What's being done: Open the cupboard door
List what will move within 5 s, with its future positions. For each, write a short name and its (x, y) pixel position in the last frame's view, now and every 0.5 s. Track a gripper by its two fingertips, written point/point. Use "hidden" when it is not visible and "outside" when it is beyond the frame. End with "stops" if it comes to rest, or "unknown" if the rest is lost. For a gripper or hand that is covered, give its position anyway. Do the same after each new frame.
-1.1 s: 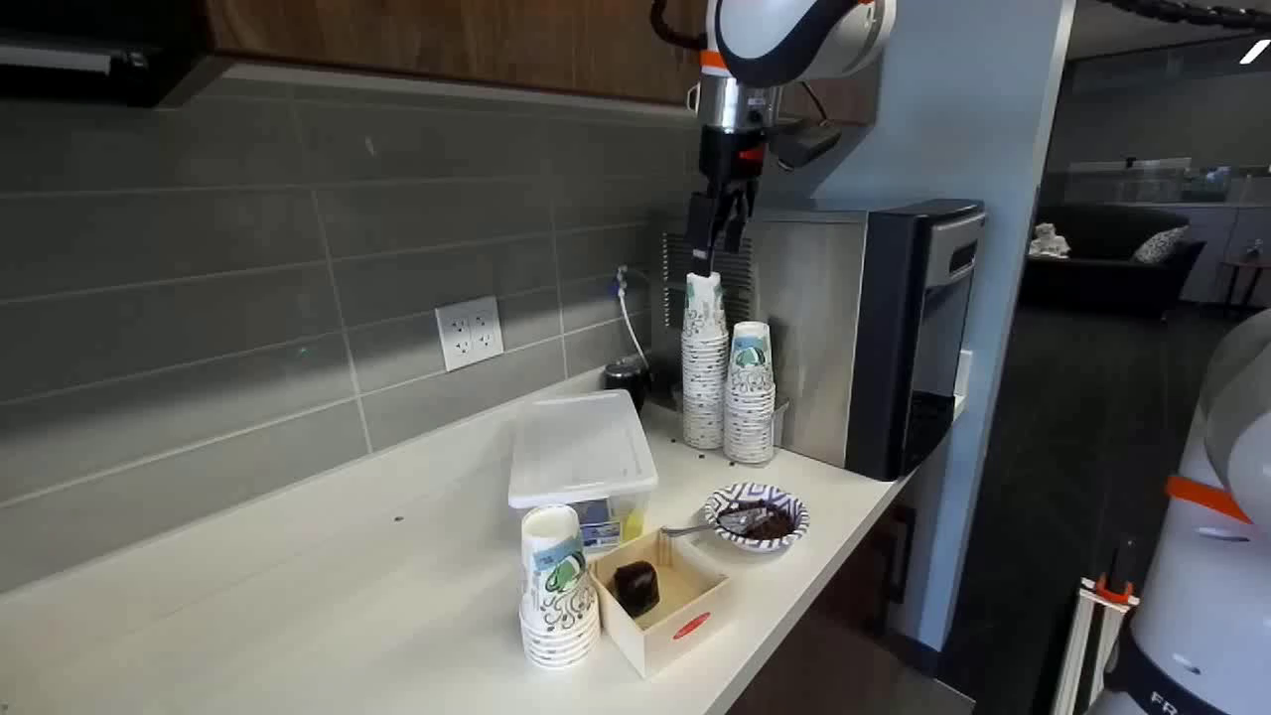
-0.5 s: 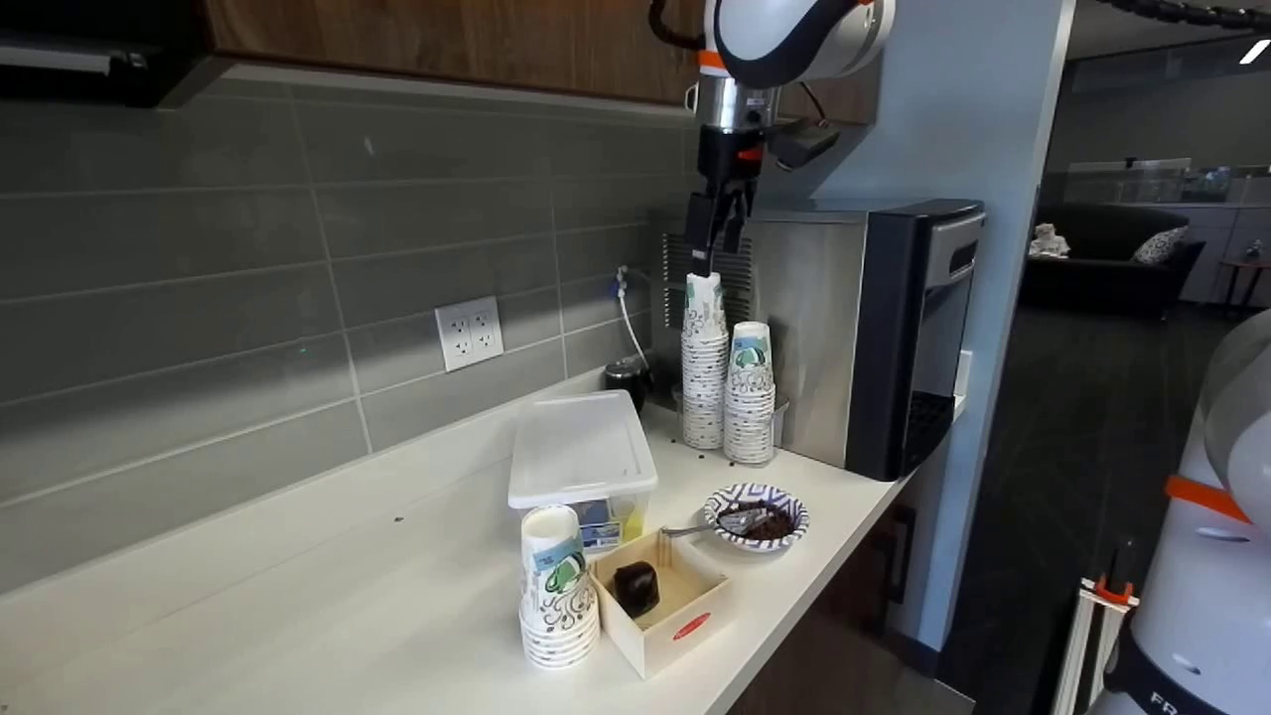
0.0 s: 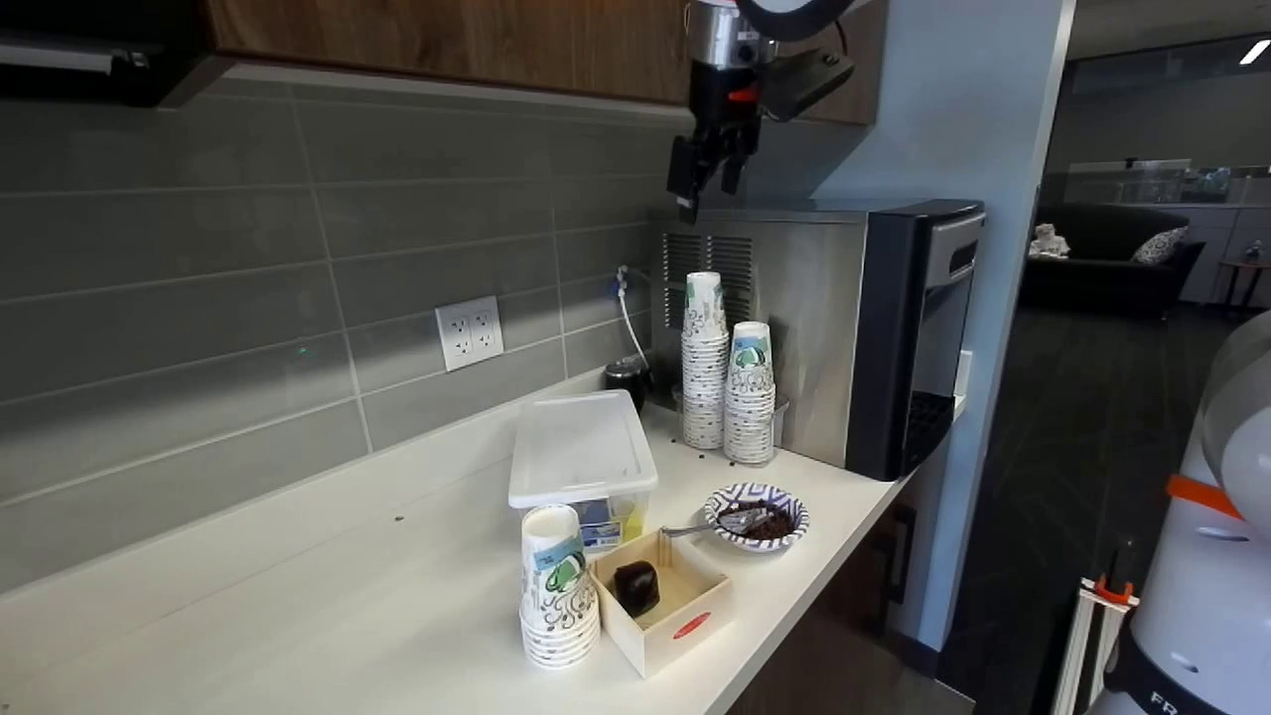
dark wooden cupboard door: (493, 40) (493, 40) (493, 40) (493, 40) (493, 40) (493, 40) (495, 40) (505, 39) (517, 37) (535, 34) (541, 34)
gripper: (728, 192)/(691, 220) (764, 88)/(714, 123) outside/(709, 2) outside outside outside outside outside outside outside outside

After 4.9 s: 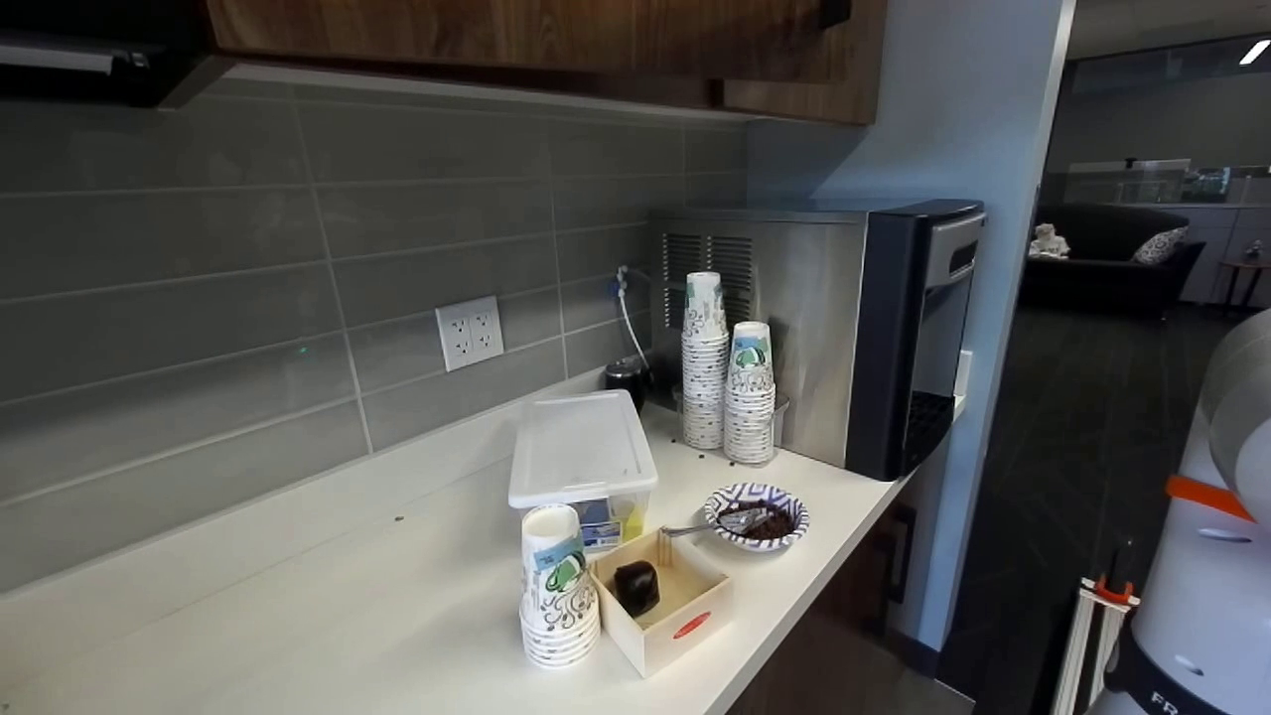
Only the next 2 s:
dark wooden cupboard door: (542, 34) (538, 34) (533, 35) (517, 38) (495, 40)

